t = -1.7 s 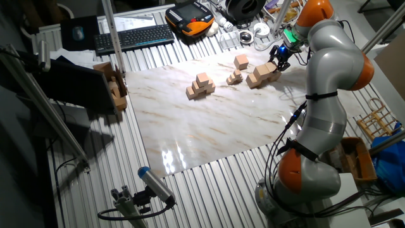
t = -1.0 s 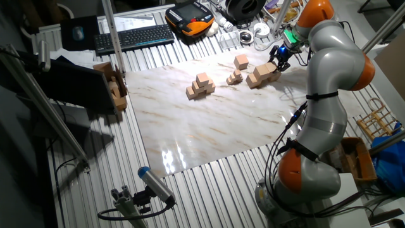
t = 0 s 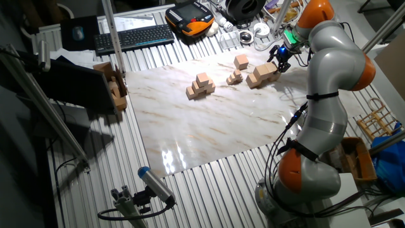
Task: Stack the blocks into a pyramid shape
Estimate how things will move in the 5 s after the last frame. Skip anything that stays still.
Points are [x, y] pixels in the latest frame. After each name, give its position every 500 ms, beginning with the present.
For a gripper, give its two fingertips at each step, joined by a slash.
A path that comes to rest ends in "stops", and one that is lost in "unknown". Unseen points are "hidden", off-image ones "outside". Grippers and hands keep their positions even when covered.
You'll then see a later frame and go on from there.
gripper: [267, 63]/[273, 74] [268, 61]/[274, 73] [267, 55]/[274, 67] [263, 51]/[268, 62] [259, 49]/[263, 61] [256, 50]/[260, 60] [255, 51]/[260, 60] [256, 52]/[261, 59] [257, 53]/[261, 57] stops

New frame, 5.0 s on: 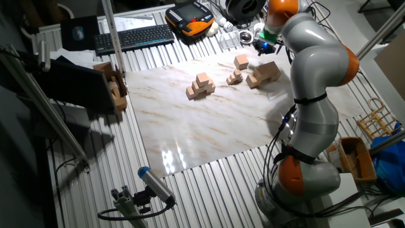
gripper: [258, 55]/[258, 55] [258, 55]/[258, 55] [258, 55]/[258, 55] [258, 55]/[258, 55] [257, 55]/[257, 55] [257, 55]/[257, 55] [252, 54]/[252, 54] [248, 55]/[250, 55] [242, 57]/[250, 53] [238, 58]/[250, 54] [237, 59]/[250, 55]

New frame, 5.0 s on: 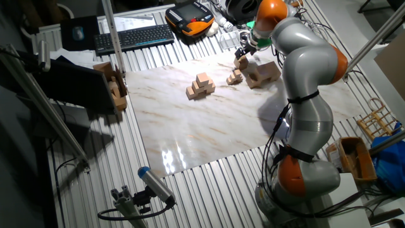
large wooden cube: [241, 62] [241, 62] [241, 62] [241, 62] [241, 62] [243, 61] [249, 57] [256, 53] [262, 52] [266, 52] [267, 53]
gripper: [237, 59]/[250, 55] [236, 61]/[248, 57] [234, 63]/[247, 59] [235, 63]/[247, 59] [236, 62]/[245, 59] [237, 61]/[245, 58] [244, 54]/[252, 52] [252, 51]/[260, 49] [258, 49]/[267, 47] [260, 51]/[269, 49] [261, 52]/[270, 50]

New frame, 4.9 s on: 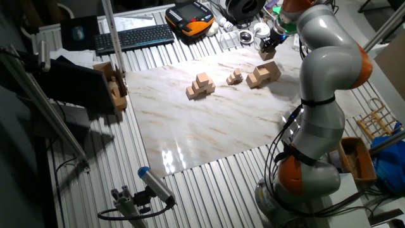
large wooden cube: [267, 53] [267, 53] [267, 53] [267, 53] [268, 55] [270, 58] [271, 60] [269, 62] stops
gripper: [261, 52]/[270, 50] [261, 52]/[270, 50] [261, 52]/[270, 50] [261, 52]/[270, 50] [261, 52]/[270, 50] [266, 55]/[275, 52] [265, 60]/[274, 57] [264, 61]/[272, 58] stops

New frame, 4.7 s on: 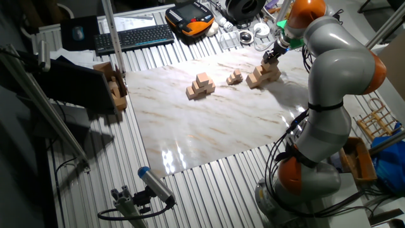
gripper: [264, 63]/[273, 60] [264, 64]/[272, 61] [264, 64]/[272, 61] [264, 65]/[272, 62] [264, 65]/[272, 62] [263, 65]/[272, 63] [263, 65]/[272, 63] [262, 65]/[274, 62] [263, 59]/[277, 55] [265, 55]/[276, 52] [268, 54]/[273, 52]

